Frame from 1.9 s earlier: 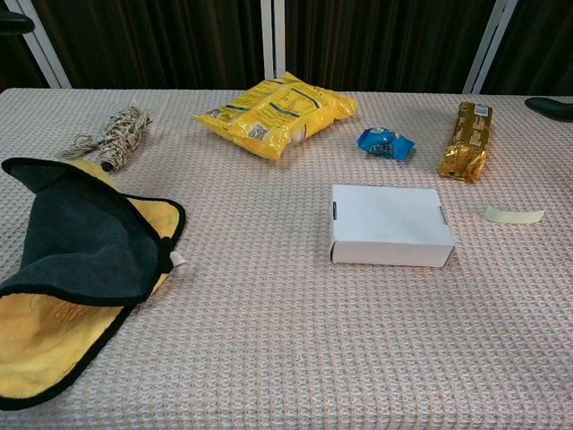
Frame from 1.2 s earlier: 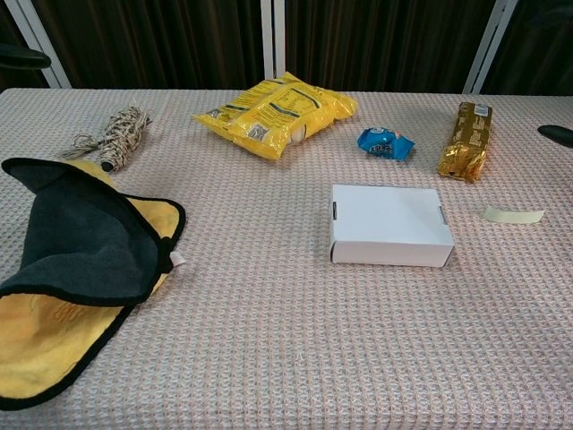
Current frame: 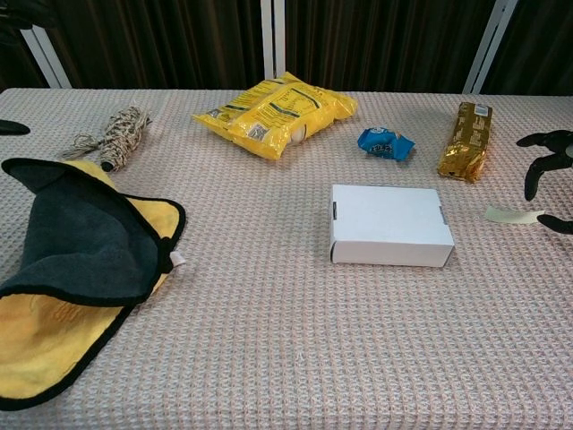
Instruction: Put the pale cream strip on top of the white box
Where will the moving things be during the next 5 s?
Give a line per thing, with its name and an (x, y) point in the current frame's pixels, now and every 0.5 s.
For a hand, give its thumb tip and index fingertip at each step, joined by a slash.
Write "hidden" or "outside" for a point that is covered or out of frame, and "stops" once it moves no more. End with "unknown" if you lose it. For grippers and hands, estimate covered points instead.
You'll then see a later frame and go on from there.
pale cream strip: (514, 216) (514, 216) (514, 217) (511, 212) (479, 195) (424, 191) (398, 197) (401, 209) stops
left hand: (29, 130)/(54, 23) (30, 137)/(56, 34) (29, 139)/(56, 36) (23, 139)/(50, 36) outside outside outside outside outside outside outside
right hand: (539, 218)/(529, 198) (526, 221)/(520, 208) (521, 222)/(520, 212) (515, 217)/(517, 209) (485, 200)/(487, 191) (430, 196)/(431, 187) (402, 202)/(402, 194) (408, 215)/(406, 202) (420, 225)/(397, 189) (400, 223)/(383, 206) (394, 216)/(381, 217)

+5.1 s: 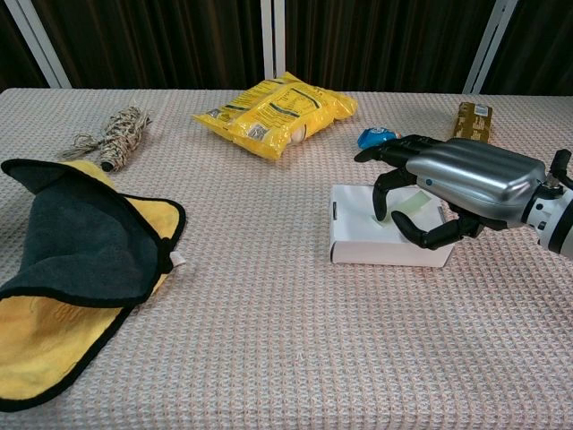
right hand: (394, 214)/(381, 219) (394, 213)/(383, 223) (395, 214)/(385, 226) (389, 215)/(381, 228) (386, 209)/(378, 222) (383, 208)/(379, 224) (383, 206)/(379, 222) (385, 205)/(378, 218) (384, 210)/(375, 223) (387, 207)/(379, 220) (388, 214)/(379, 227)

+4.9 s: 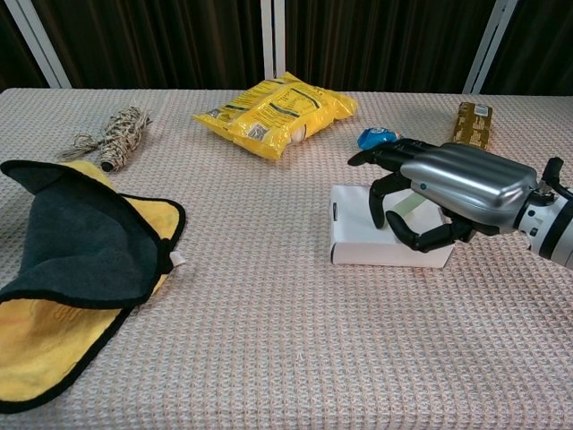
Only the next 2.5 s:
right hand: (389, 214)/(379, 227) (388, 214)/(378, 228) (396, 209)/(386, 222) (397, 203)/(387, 217) (466, 167)/(437, 125) outside

